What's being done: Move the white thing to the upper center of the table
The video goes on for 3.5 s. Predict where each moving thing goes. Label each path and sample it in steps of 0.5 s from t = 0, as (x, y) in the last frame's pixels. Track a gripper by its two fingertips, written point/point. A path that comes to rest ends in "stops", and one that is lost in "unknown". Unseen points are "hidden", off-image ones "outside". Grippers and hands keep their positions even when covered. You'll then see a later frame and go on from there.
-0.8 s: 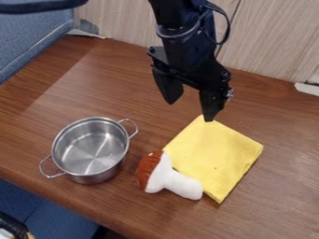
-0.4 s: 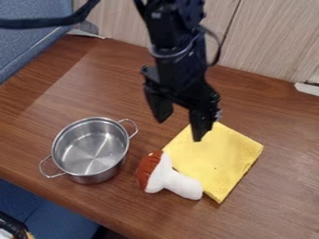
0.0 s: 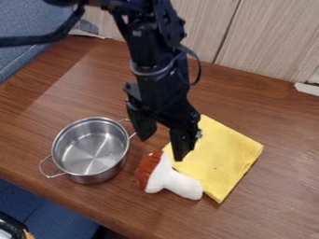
plush mushroom: (167, 177) (167, 177) (169, 162) (172, 123) (176, 83) (173, 59) (167, 63) (166, 68)
black robot gripper: (144, 140)/(178, 160) (143, 155)/(172, 173) (144, 150)/(169, 165) (148, 114)/(170, 123) (153, 78)/(171, 82) (152, 56)/(170, 59) (149, 60)/(165, 63) (143, 67)/(167, 70)

